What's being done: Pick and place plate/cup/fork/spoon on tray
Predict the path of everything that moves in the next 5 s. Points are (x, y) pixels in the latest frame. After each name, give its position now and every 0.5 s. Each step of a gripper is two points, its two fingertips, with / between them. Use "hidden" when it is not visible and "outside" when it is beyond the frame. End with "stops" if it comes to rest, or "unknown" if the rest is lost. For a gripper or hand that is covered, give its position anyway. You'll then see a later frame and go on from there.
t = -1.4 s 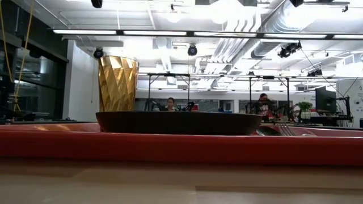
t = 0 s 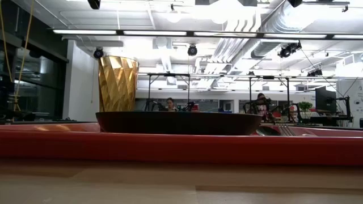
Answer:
robot's left gripper: outside outside outside outside outside outside outside outside (89, 28)/(89, 28) (91, 46)/(91, 46) (90, 45)/(90, 45)

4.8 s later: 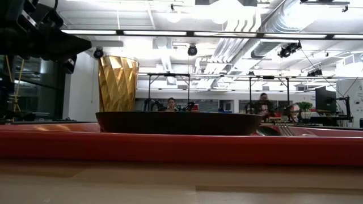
robot's right gripper: outside outside outside (290, 4)/(290, 4) (289, 15)/(289, 15) (286, 29)/(286, 29) (287, 55)/(287, 55) stops

